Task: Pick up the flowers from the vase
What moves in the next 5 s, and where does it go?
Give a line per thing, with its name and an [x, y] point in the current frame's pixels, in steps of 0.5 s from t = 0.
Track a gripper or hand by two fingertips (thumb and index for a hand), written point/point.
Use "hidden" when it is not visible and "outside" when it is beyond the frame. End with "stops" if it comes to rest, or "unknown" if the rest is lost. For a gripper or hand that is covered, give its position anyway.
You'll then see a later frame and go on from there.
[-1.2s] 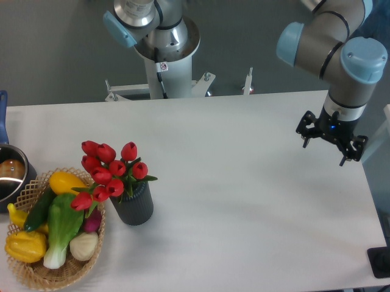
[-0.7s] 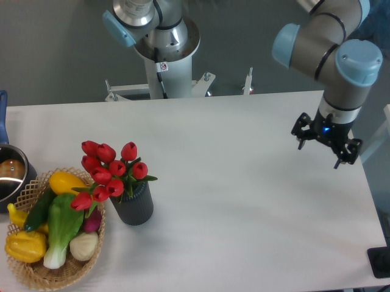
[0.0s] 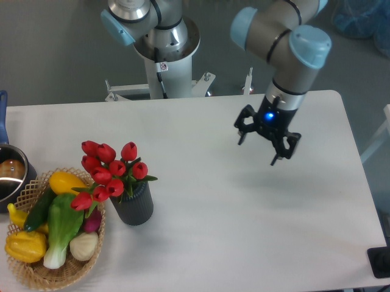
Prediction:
red tulip bouquet: [112, 176] [112, 176] [112, 176] [112, 176] [112, 176] [109, 175] [108, 176] [113, 177] [118, 173] [126, 161] [135, 150]
dark ribbed cylindrical vase: [132, 198] [132, 198] [132, 198] [132, 198] [132, 198] [132, 198] [131, 195] [132, 191] stops
gripper: [271, 162]/[242, 143] [222, 160]/[193, 138] [184, 168]/[157, 142] [158, 182]/[135, 153] [145, 190]/[122, 159] [129, 188]/[110, 159] [116, 175]/[116, 175] [122, 176]/[122, 176] [126, 170]/[126, 170] [131, 156]/[131, 156] [137, 148]/[137, 148]

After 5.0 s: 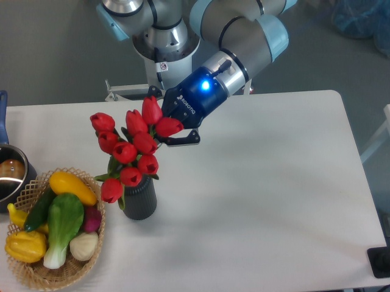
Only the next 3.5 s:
red tulip bouquet: [135, 150] [155, 134] [186, 131] [233, 148] [261, 170] [271, 176] [278, 184] [292, 194]
dark ribbed cylindrical vase: [135, 190] [133, 189] [133, 189] [133, 189] [133, 189] [134, 191] [134, 208] [133, 226]
human hand: outside outside outside outside [148, 232]/[113, 211] [152, 216]/[115, 196] [133, 248]/[107, 234] [105, 289]/[95, 279]
gripper: [137, 148]/[137, 148] [154, 134]/[154, 134] [176, 128]/[176, 128] [234, 147]/[234, 147] [266, 168]/[266, 168] [281, 165]/[281, 165] [274, 166]/[274, 166] [306, 175]/[306, 175]

